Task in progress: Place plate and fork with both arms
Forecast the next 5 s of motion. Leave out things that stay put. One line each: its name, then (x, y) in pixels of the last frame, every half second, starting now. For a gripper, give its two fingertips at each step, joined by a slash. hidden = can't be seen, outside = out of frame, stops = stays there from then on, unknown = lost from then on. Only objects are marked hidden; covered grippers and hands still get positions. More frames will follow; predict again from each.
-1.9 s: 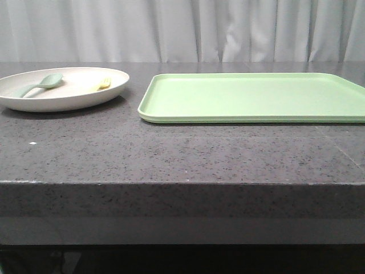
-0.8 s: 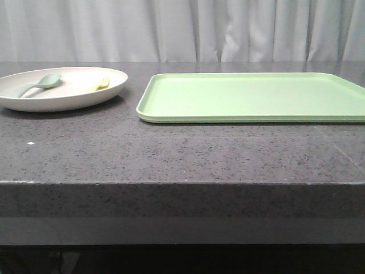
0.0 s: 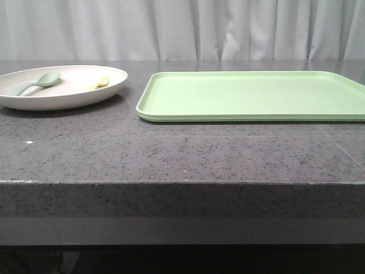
robot's left gripper: outside outside outside outside outside outside outside outside outside outside (1, 81)/(3, 80)

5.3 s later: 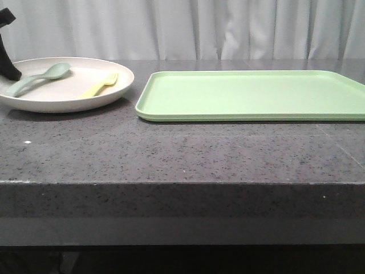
cream round plate: (63, 84) (69, 65) (113, 47) (192, 51) (245, 60) (263, 82) (263, 86) stops
yellow plastic fork: (101, 85) (110, 64) (156, 41) (226, 48) (272, 58) (288, 82) (289, 85) stops
pale green spoon: (40, 78) (49, 60) (89, 45) (162, 48) (210, 56) (229, 75) (226, 79) stops
robot's left gripper: (6, 77)/(7, 76) (15, 60)/(16, 60) (61, 53)/(62, 52) (136, 55)/(137, 54) (189, 62)/(191, 61) (194, 79)/(196, 79) (190, 83)/(203, 76) (171, 18)/(195, 8) outside outside outside

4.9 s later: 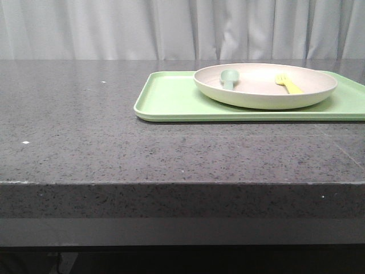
yellow plastic fork: (289, 85) (289, 85) (289, 85) (289, 85) (289, 85) (289, 85) (293, 72) (323, 35) (353, 43) (352, 88) (350, 95)
robot's right gripper: outside outside (296, 34)/(325, 35) (287, 62)/(311, 63) (279, 78)/(302, 79) (285, 80)/(295, 81) (286, 78)/(295, 79) (318, 3)/(329, 4) (362, 52)/outside (353, 88)/(364, 89) (346, 85)/outside

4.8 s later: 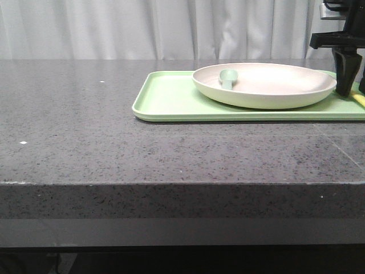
robot's right gripper: (347, 88)/outside (354, 33)/outside outside outside outside outside outside stops

